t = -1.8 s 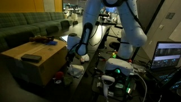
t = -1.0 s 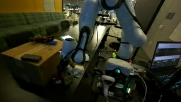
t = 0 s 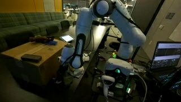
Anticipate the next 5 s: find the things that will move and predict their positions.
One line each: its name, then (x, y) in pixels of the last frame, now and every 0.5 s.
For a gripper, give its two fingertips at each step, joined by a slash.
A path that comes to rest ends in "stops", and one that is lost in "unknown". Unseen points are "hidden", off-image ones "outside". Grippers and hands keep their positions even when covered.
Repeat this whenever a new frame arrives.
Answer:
red plush radish with green leaves: (63, 78) (63, 78) (62, 78) (62, 77) (62, 77) (62, 77) (63, 74) (63, 66) (59, 51) (53, 43) (46, 42)
gripper: (63, 75)/(59, 81) (62, 74)/(59, 80) (62, 73)/(59, 79) (62, 72)/(59, 78) (61, 74)/(60, 76) (60, 74)/(60, 75) (61, 74)/(61, 75) (65, 68)/(65, 69) (60, 53)/(59, 54) (52, 38)/(51, 39) (45, 39)/(44, 40)

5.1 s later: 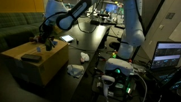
red plush radish with green leaves: (45, 41) (44, 44) (44, 46) (43, 48) stops
gripper: (44, 40)/(43, 41) (42, 45)/(41, 45) (43, 42)/(39, 45) (40, 39)/(32, 45) (35, 43)/(27, 49) (37, 48)/(30, 55) (38, 51)/(30, 58) (38, 51)/(30, 57) (37, 51)/(29, 58) (37, 53)/(29, 59) (38, 54)/(32, 60)

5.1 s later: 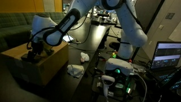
dark rectangular block: (31, 58) (31, 58) (31, 57) (31, 57) (40, 59) (55, 64) (57, 69) (59, 74) (61, 80) (61, 88) (61, 88)
gripper: (39, 55)/(32, 61) (37, 56)/(33, 60) (36, 56)/(32, 60) (35, 55)/(31, 59) (44, 57)/(41, 62) (61, 62)/(60, 67) (68, 65)/(66, 70) (66, 72)/(64, 77) (65, 78)/(63, 84) (65, 79)/(62, 87) (66, 75)/(64, 83)

